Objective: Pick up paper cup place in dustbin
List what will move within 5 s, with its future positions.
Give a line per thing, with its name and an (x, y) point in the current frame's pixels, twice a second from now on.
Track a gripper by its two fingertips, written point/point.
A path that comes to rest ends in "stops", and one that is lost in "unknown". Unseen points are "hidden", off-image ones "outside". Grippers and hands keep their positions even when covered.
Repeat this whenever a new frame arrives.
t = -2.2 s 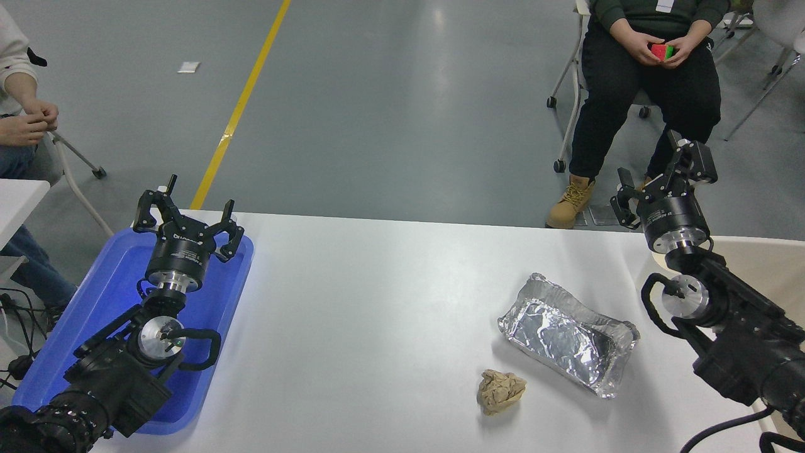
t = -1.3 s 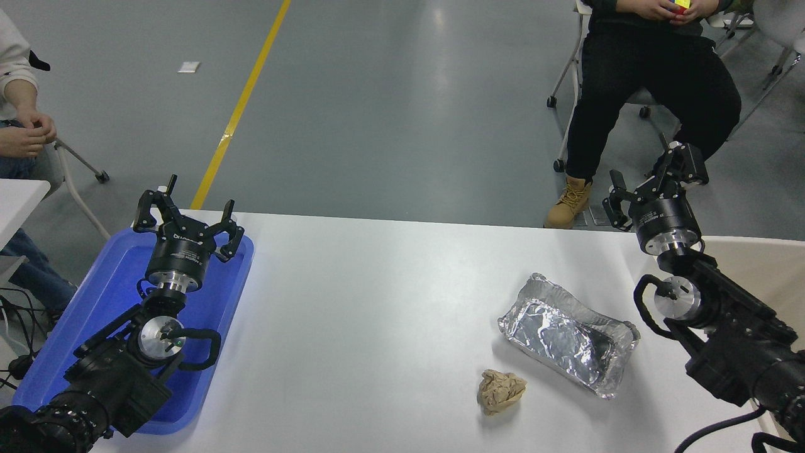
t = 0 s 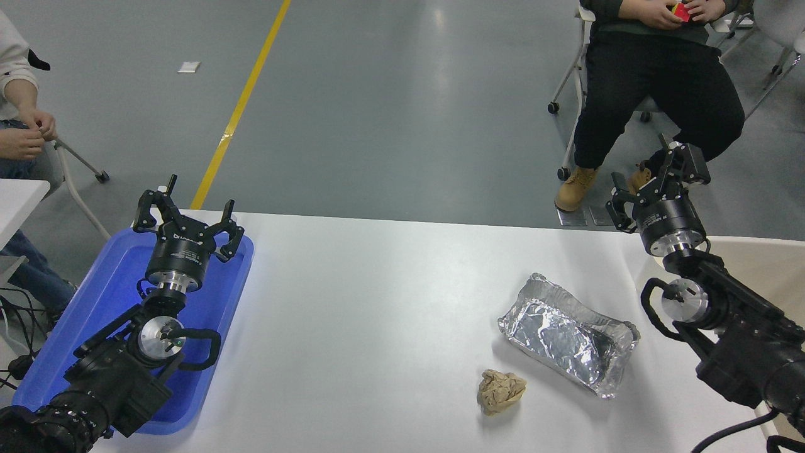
robot's right gripper: (658, 137)/(616, 173) (683, 127)/(643, 166) (689, 116)/(684, 161) (694, 163)/(738, 186) (693, 176)/(753, 187) (669, 214)/(729, 221) (676, 238)/(732, 240) (672, 246)/(725, 249) (680, 250)/(732, 256) (674, 263)/(719, 270) (681, 279)/(681, 279)

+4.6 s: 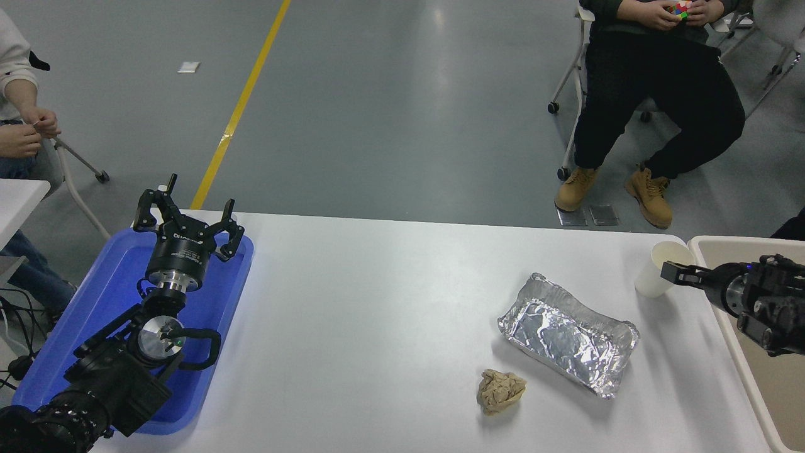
white paper cup: (663, 269) (656, 276) (662, 268) (699, 220) (752, 143) (772, 125) hidden hidden hidden (803, 333) hidden
robot's right gripper: (675, 267)/(711, 272) (677, 283)/(677, 283) (674, 273)/(674, 273) (719, 229)/(719, 229) (777, 156)/(777, 156) outside outside outside outside outside outside

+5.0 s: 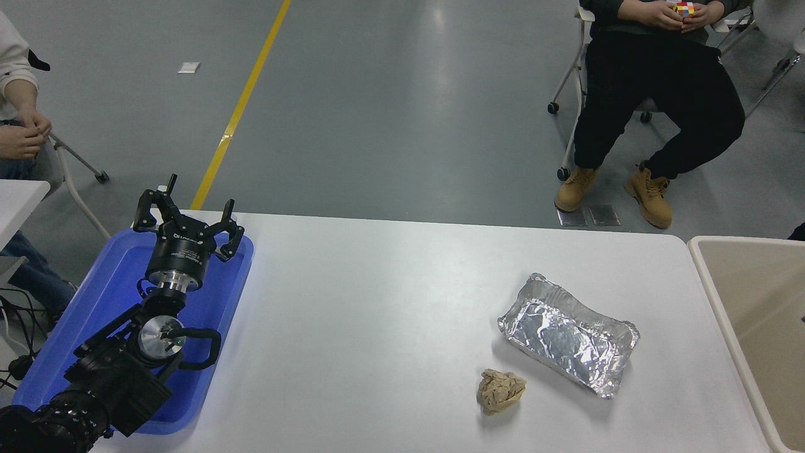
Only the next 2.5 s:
robot's right gripper: outside (798, 232)/outside (693, 126)/(748, 141) (608, 128)/(665, 138) (575, 171)/(635, 177) (559, 198)/(620, 201)

